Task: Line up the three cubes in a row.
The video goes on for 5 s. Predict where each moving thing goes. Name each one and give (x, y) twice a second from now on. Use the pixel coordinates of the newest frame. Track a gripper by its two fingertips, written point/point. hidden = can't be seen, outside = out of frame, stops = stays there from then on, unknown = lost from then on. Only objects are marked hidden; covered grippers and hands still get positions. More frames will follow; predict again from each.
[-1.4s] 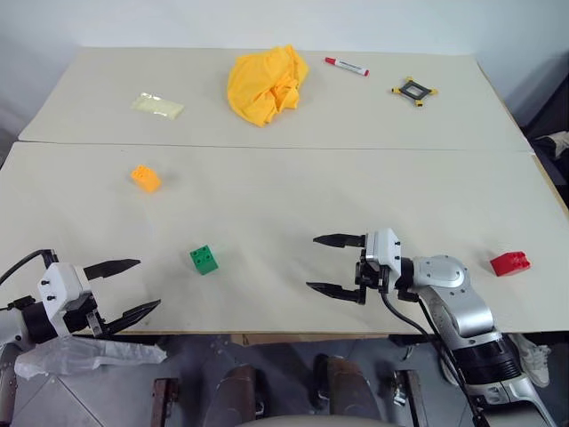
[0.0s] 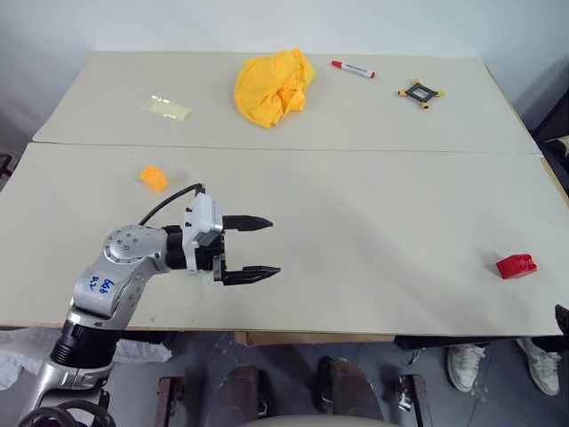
red toy block: (517, 266) (515, 264) (514, 262) (442, 232) (323, 220) (319, 222) (319, 222) (324, 222) (326, 222) stops
green toy block: hidden hidden hidden hidden (207, 260) (205, 260) (205, 260) (211, 257) (223, 242) (248, 226) (267, 219)
left gripper: (273, 224)/(281, 270) (279, 224)/(285, 271) (284, 225)/(289, 275) (271, 223)/(279, 272) (251, 221)/(264, 267) (223, 229)/(241, 271) (132, 271)/(159, 299) (156, 258)/(180, 288) (203, 240)/(217, 260) (245, 221)/(250, 238) (263, 212)/(267, 230)
right gripper: (567, 295)/(557, 305) (546, 281)/(530, 290) (523, 263)/(508, 270) (441, 223)/(430, 237) (321, 206)/(320, 231) (320, 209)/(321, 246) (336, 226)/(337, 266) (340, 233)/(342, 281) (342, 243)/(344, 292) (357, 246)/(353, 294) (371, 249)/(361, 297)

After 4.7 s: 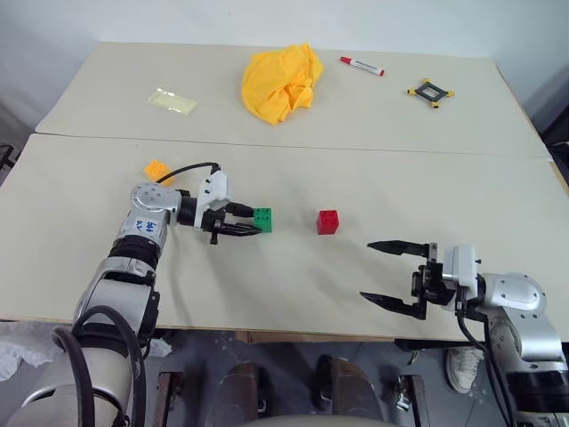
orange toy block: (158, 173) (164, 172) (156, 174) (159, 173) (161, 173) (159, 174) (159, 175) (165, 181) (197, 203) (214, 221) (211, 221)
left gripper: (260, 213)/(262, 230) (266, 212)/(269, 230) (250, 194)/(255, 228) (104, 220)/(145, 237) (100, 240)/(144, 237) (119, 190)/(156, 193) (128, 163)/(159, 172) (159, 175)/(174, 184) (196, 194)/(205, 210) (205, 212)/(211, 236) (180, 216)/(189, 246)
right gripper: (366, 245)/(359, 293) (374, 252)/(362, 300) (365, 245)/(355, 293) (336, 213)/(324, 257) (332, 202)/(318, 245) (332, 204)/(317, 247) (333, 205)/(316, 248) (338, 203)/(319, 245) (346, 206)/(328, 248) (355, 208)/(338, 251) (361, 205)/(348, 250)

